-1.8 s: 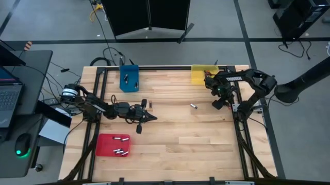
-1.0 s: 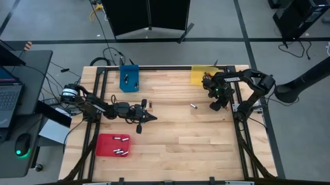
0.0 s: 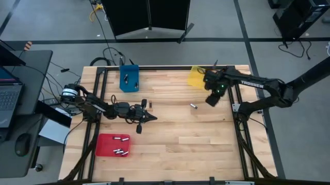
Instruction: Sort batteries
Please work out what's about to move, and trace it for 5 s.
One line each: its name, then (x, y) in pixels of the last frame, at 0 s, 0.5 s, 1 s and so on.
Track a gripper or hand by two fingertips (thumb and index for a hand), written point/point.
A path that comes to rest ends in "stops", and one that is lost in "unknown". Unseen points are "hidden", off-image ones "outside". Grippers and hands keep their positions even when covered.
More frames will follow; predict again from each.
copper and black battery: hidden (211, 83) (208, 81) (207, 79) (206, 76) (205, 73) (201, 72) (199, 78) (199, 78) (201, 77) (202, 75)
robot's right gripper: (214, 101)/(215, 100) (208, 82)/(210, 81) (208, 76)/(209, 75) (206, 71)/(208, 70) (203, 73)/(204, 73) (198, 72)/(199, 71) (197, 71)/(199, 70) (197, 76)/(198, 75) (196, 77)/(198, 76) (198, 78)/(201, 75) (197, 70)/(200, 66)

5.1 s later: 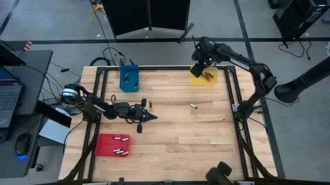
robot's left gripper: (158, 118)/(158, 118) (158, 111)/(158, 112) (158, 109)/(158, 109) (151, 105)/(155, 107) (148, 103)/(153, 106) (151, 107)/(152, 108) (147, 104)/(148, 105) (133, 86)/(134, 87) (128, 81)/(129, 82) (131, 80)/(132, 81) (130, 80)/(133, 82)
robot's right gripper: (195, 69)/(197, 67) (186, 85)/(186, 85) (183, 98)/(183, 97) (183, 101)/(183, 101) (183, 101)/(183, 101) (182, 103)/(182, 103) (181, 107)/(181, 107) stops

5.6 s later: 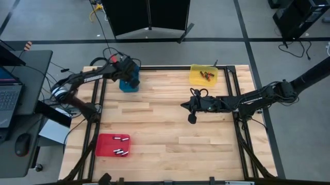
silver battery: hidden hidden (194, 106) (194, 106) (194, 106) (194, 106) (191, 107) (180, 108) (174, 113) stops
robot's left gripper: (130, 77)/(130, 77) (142, 87)/(142, 87) (149, 101)/(149, 101) (150, 107)/(151, 109) (157, 112)/(157, 115) (159, 113)/(160, 116) (160, 114)/(160, 117) (160, 110)/(160, 114) (167, 111)/(167, 115) (175, 115)/(174, 122) (174, 112)/(173, 119)
robot's right gripper: (180, 105)/(181, 105) (187, 111)/(188, 110) (194, 109)/(197, 105) (195, 108)/(197, 105) (196, 108)/(197, 105) (194, 110)/(196, 105) (193, 108)/(193, 107) (179, 109)/(180, 107) (174, 114)/(174, 112) (174, 117)/(174, 115) (174, 118)/(174, 115)

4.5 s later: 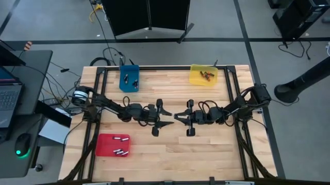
silver battery: (175, 116) (175, 115) (174, 117) (174, 117) (174, 117) (171, 116) (158, 120) (141, 126) hidden hidden hidden
robot's left gripper: (175, 115)/(174, 122) (174, 112)/(173, 119) (171, 113)/(171, 120) (175, 115)/(174, 122) (176, 118)/(176, 121) (175, 116)/(175, 118) (162, 118)/(161, 120) (133, 132)/(133, 134) (114, 141)/(114, 143) stops

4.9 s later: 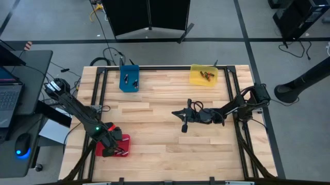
robot's left gripper: (113, 142)/(113, 144) (114, 143)/(114, 145) (115, 142)/(115, 146) (122, 148)/(122, 148) (141, 139)/(141, 139) (150, 124)/(150, 124) (145, 113)/(145, 113) (135, 107)/(135, 107) (129, 105)/(129, 105) (129, 100)/(129, 100) (129, 100)/(129, 100)
robot's right gripper: (172, 113)/(172, 112) (172, 113)/(172, 112) (172, 113)/(172, 112) (172, 113)/(172, 113) (172, 114)/(172, 114) (175, 115)/(175, 115) (182, 112)/(182, 112) (182, 112)/(182, 112) (182, 113)/(182, 113) (189, 110)/(189, 110) (195, 105)/(195, 104)

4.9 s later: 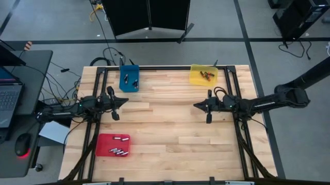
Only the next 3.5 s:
human hand: outside outside outside outside outside outside (24, 164)/(15, 151) (26, 156)/(19, 144)
robot's right gripper: (193, 105)/(193, 105) (201, 102)/(201, 102) (204, 99)/(204, 99) (206, 96)/(206, 95) (208, 90)/(208, 90) stops

